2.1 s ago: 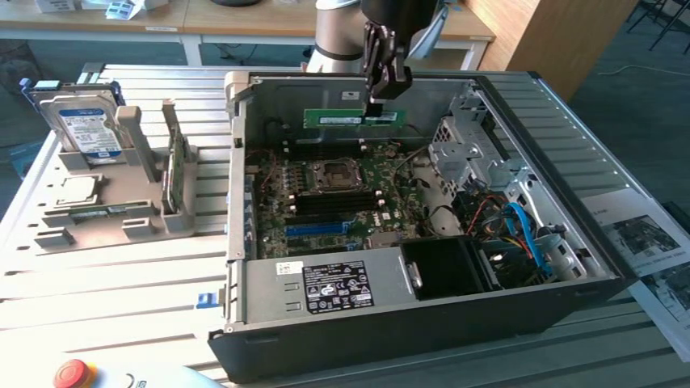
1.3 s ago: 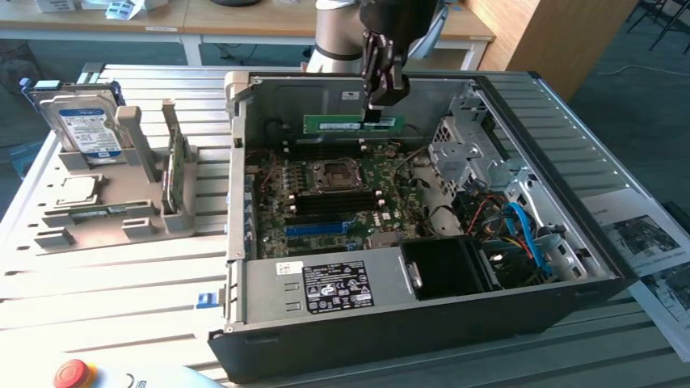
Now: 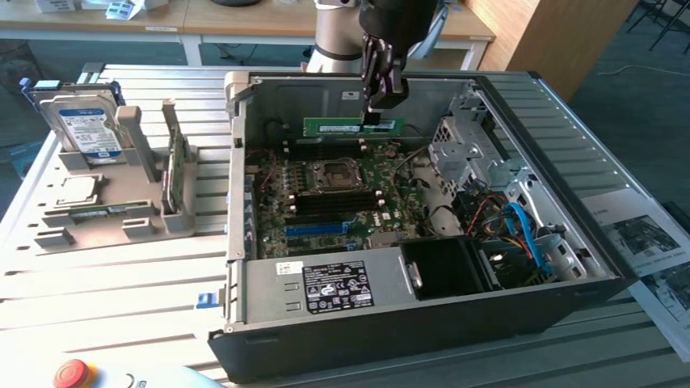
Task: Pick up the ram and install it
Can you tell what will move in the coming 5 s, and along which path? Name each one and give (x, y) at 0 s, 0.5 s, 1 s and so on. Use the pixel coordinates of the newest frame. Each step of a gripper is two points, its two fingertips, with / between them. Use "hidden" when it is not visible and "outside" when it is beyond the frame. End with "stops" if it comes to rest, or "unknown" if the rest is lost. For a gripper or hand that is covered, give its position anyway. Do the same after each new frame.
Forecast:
green RAM stick: (353, 127) (353, 127) (352, 129) (352, 134) (351, 138) (350, 143) (349, 148) (349, 152) (348, 157) (347, 163) (346, 167)
gripper: (367, 122)/(367, 123) (367, 122)/(367, 123) (367, 124)/(367, 124) (366, 129)/(366, 130) (365, 134)/(365, 135) (364, 139)/(364, 140) (363, 144)/(363, 145) (362, 149)/(362, 150) (361, 154)/(361, 154) (360, 158)/(360, 159) (359, 163)/(359, 164)

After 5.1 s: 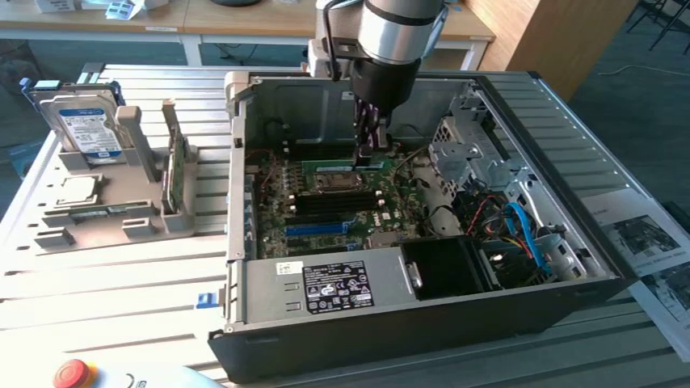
green RAM stick: (346, 168) (345, 172) (345, 176) (345, 180) (345, 182) (344, 183) (343, 184) (343, 184) (343, 184) (342, 186) (340, 190)
gripper: (359, 164)/(359, 164) (358, 168)/(358, 169) (357, 172)/(357, 173) (356, 176)/(356, 177) (355, 180)/(356, 180) (355, 180)/(356, 181) (354, 180)/(354, 181) (354, 180)/(354, 181) (354, 180)/(354, 181) (353, 182)/(353, 183) (351, 185)/(352, 186)

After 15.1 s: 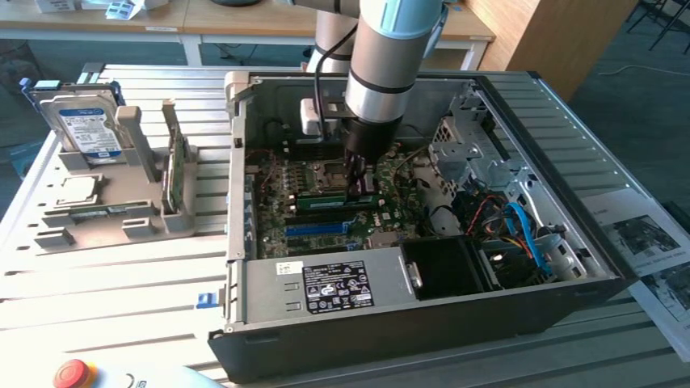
gripper: (349, 199)/(349, 200) (348, 198)/(349, 202) (348, 196)/(350, 203) (348, 196)/(350, 203) (348, 196)/(350, 203) (348, 195)/(350, 203) (349, 193)/(350, 200) (349, 189)/(351, 197) (350, 184)/(352, 192) (351, 179)/(353, 187) (352, 175)/(354, 182)

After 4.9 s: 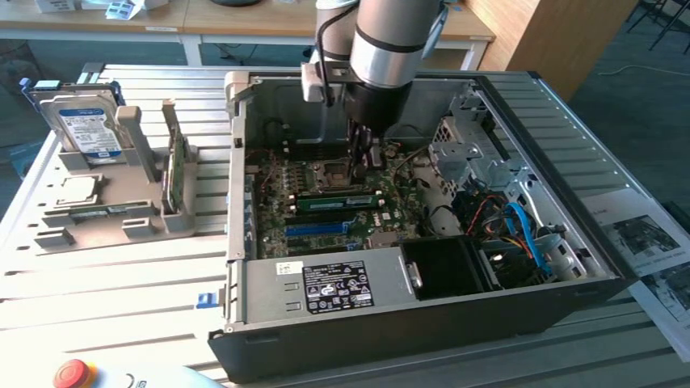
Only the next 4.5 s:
gripper: (352, 176)/(354, 183) (353, 171)/(355, 179) (354, 167)/(356, 174) (355, 163)/(356, 171) (356, 159)/(358, 166) (357, 153)/(359, 160) (358, 146)/(360, 154) stops

